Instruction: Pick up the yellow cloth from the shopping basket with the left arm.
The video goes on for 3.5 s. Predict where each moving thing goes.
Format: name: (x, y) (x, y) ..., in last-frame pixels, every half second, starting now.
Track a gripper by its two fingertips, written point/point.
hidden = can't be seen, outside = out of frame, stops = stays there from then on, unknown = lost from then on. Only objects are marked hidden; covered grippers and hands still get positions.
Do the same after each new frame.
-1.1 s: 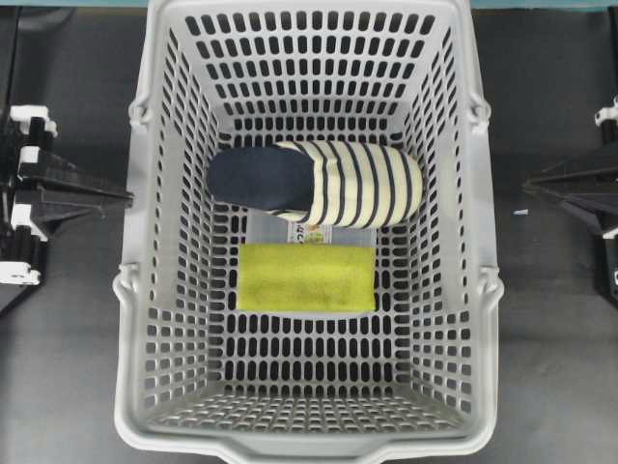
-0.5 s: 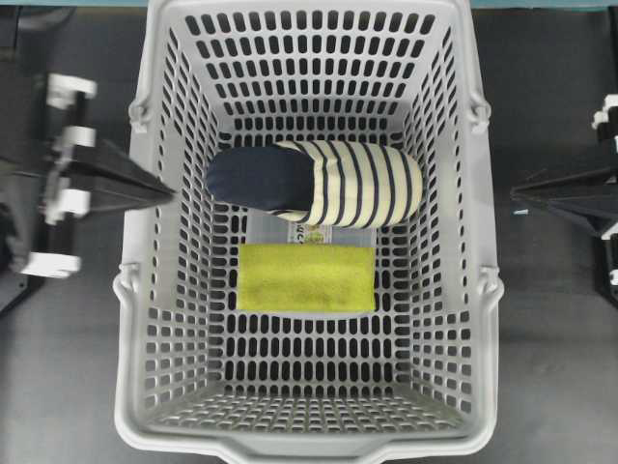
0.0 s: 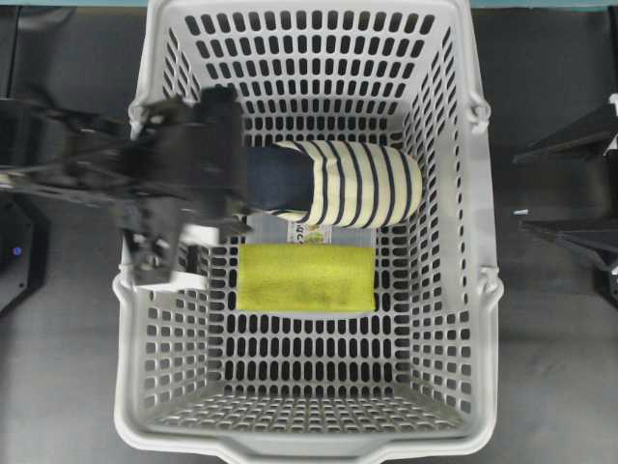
yellow cloth: (306, 277) (306, 277) (305, 276) (304, 272) (305, 260) (306, 242) (304, 246) (302, 247)
robot's left gripper: (278, 203)/(275, 235) (343, 240)/(334, 313) (319, 256)/(314, 316) (319, 273)/(318, 291) (337, 224)/(335, 248) (344, 222)/(342, 247) (344, 226)/(342, 249) (340, 228)/(337, 250)
robot's right gripper: (542, 231)/(536, 146) (543, 229)/(537, 146) (545, 227)/(540, 143) (545, 227)/(540, 144) (552, 226)/(546, 142) stops

